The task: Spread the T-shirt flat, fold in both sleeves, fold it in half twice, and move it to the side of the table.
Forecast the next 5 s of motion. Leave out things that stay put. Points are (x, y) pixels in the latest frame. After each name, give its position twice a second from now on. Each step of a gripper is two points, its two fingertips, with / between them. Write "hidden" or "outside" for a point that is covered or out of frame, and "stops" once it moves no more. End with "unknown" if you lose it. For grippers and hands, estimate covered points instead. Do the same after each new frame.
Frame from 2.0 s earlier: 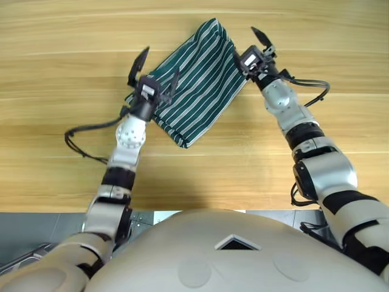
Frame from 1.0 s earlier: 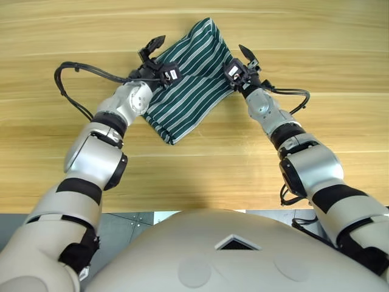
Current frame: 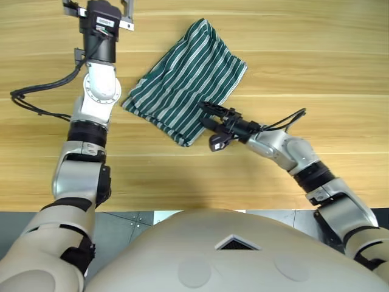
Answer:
green striped T-shirt: (187, 84) (232, 97) (232, 97) (232, 97) (232, 97) (232, 97) (229, 97) (224, 97) stops
left gripper: outside (63, 0)/(113, 0) (129, 63)/(153, 75) (194, 126)/(193, 150) (197, 127)/(196, 143) (200, 128)/(199, 137) (199, 130)/(198, 133) (191, 131)/(190, 133) stops
right gripper: (200, 119)/(199, 104) (274, 111)/(272, 93) (280, 81)/(290, 60) (286, 52)/(307, 27) (288, 68)/(307, 45) (291, 84)/(306, 62) (288, 111)/(299, 91) (264, 149)/(269, 129) (258, 152)/(261, 130) (261, 145)/(261, 133) (260, 138)/(260, 132)

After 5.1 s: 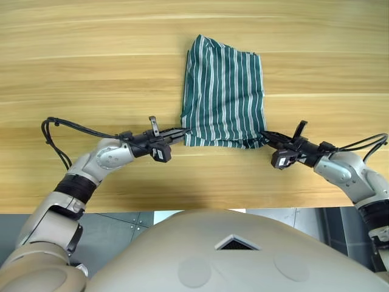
green striped T-shirt: (224, 96) (226, 96) (228, 96) (229, 90) (231, 80) (230, 75) (229, 74) (229, 74) (232, 71) (241, 66) (254, 64)
left gripper: (190, 129)/(189, 131) (189, 123)/(189, 125) (188, 116)/(188, 119) (188, 94)/(189, 97) (191, 61)/(192, 65) (178, 40)/(188, 52) (145, 42)/(164, 52) (120, 56)/(140, 59) (113, 63)/(133, 64) stops
right gripper: (260, 136)/(260, 132) (265, 127)/(265, 122) (269, 117)/(271, 113) (271, 95)/(274, 89) (272, 65)/(276, 57) (255, 55)/(265, 34) (248, 38)/(266, 11) (225, 32)/(240, 4) (217, 49)/(226, 22) (239, 42)/(252, 23) (261, 35)/(277, 23)

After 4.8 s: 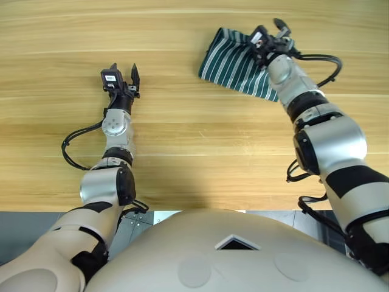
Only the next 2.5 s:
green striped T-shirt: (248, 64) (264, 63) (280, 63) (306, 67) (334, 80) (357, 90)
left gripper: (115, 63)/(134, 63) (113, 65)/(132, 65) (110, 68)/(129, 68) (106, 72)/(125, 71) (99, 74)/(118, 72) (93, 75)/(112, 72)
right gripper: (258, 32)/(274, 19) (266, 39)/(280, 30) (273, 47)/(287, 40) (293, 57)/(305, 53) (230, 47)/(247, 31) (181, 40)/(201, 14)

